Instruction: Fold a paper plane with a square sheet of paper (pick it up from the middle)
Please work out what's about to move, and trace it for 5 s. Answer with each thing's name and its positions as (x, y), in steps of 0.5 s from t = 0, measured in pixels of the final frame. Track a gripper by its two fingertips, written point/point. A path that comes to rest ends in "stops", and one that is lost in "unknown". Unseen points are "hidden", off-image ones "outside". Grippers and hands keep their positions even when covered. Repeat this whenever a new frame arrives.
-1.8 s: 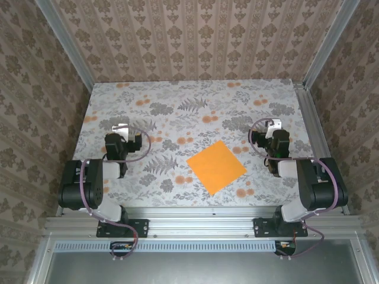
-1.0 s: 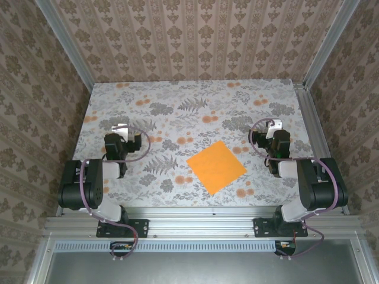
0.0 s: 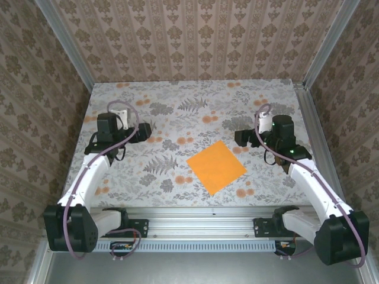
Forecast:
orange paper sheet: (216, 167) (216, 167) (216, 167) (216, 167) (215, 166) (213, 164) (211, 162) stops
robot's left gripper: (129, 130)/(147, 127) (149, 145)/(163, 140) (150, 148)/(164, 142) (150, 151)/(163, 146) (150, 152)/(163, 146) (151, 154)/(163, 149) stops
robot's right gripper: (236, 132)/(255, 128) (220, 156)/(238, 149) (211, 169)/(227, 158) (208, 170)/(223, 158) (208, 170)/(223, 159) (205, 165)/(221, 158) (201, 160)/(219, 160) (200, 158)/(219, 158) (200, 157)/(218, 155) (200, 158)/(218, 157) (200, 158)/(215, 157)

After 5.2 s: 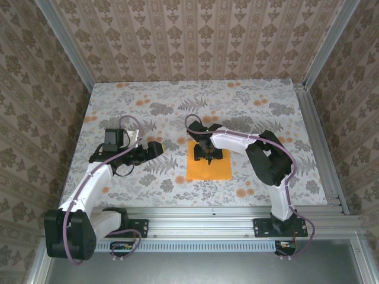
robot's right gripper: (201, 158)/(215, 157) (202, 157)/(214, 157) (202, 154)/(218, 153) (204, 160)/(221, 159) (203, 160)/(220, 160) (204, 160)/(219, 160) (205, 159)/(218, 159) (202, 163)/(218, 162) (203, 170)/(220, 170) (204, 168)/(218, 169) (208, 167)/(214, 167)

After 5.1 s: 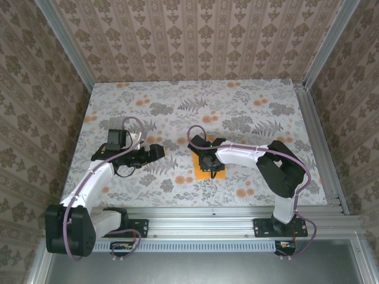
orange paper sheet: (208, 158) (198, 146) (193, 144) (198, 155) (199, 156) (199, 155) (199, 155) (200, 155) stops
robot's left gripper: (153, 160)/(165, 154) (151, 153)/(163, 148) (154, 148)/(166, 143) (170, 153)/(181, 149) (182, 162)/(189, 161) (190, 170)/(192, 170) (193, 170)/(194, 170) (193, 170)/(194, 170) (194, 170)/(196, 170) (193, 164)/(196, 163) (191, 163)/(195, 162)
robot's right gripper: (208, 167)/(213, 167) (197, 155)/(199, 155) (197, 156)/(199, 157) (201, 164)/(203, 165) (202, 165)/(205, 166) (202, 165)/(204, 166) (201, 164)/(206, 167) (204, 159)/(211, 162) (208, 161)/(212, 163) stops

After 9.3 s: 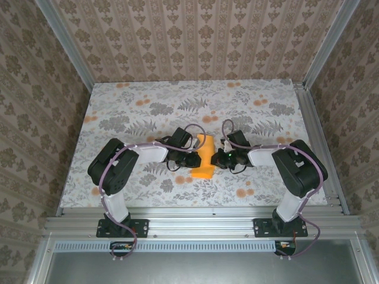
robot's right gripper: (210, 163)/(211, 163) (207, 168)/(208, 169) (209, 172)/(210, 173) (205, 174)/(206, 174) (209, 180)/(210, 180) (209, 165)/(209, 166) (208, 166)/(209, 166) (208, 162)/(209, 162) (208, 157)/(208, 157) (212, 154)/(212, 154) (210, 153)/(211, 153)

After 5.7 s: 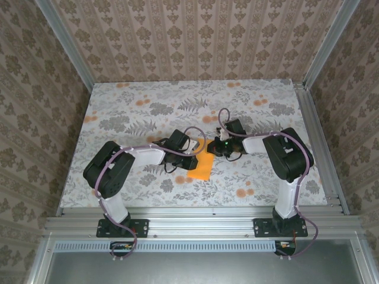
robot's right gripper: (207, 151)/(207, 151) (211, 145)/(211, 145) (215, 139)/(215, 140) (212, 145)/(213, 145) (201, 172)/(201, 172) (204, 180)/(204, 180) (208, 185)/(209, 185) (209, 170)/(214, 172) (206, 168)/(212, 170) (206, 165)/(212, 168) (207, 162)/(213, 164)

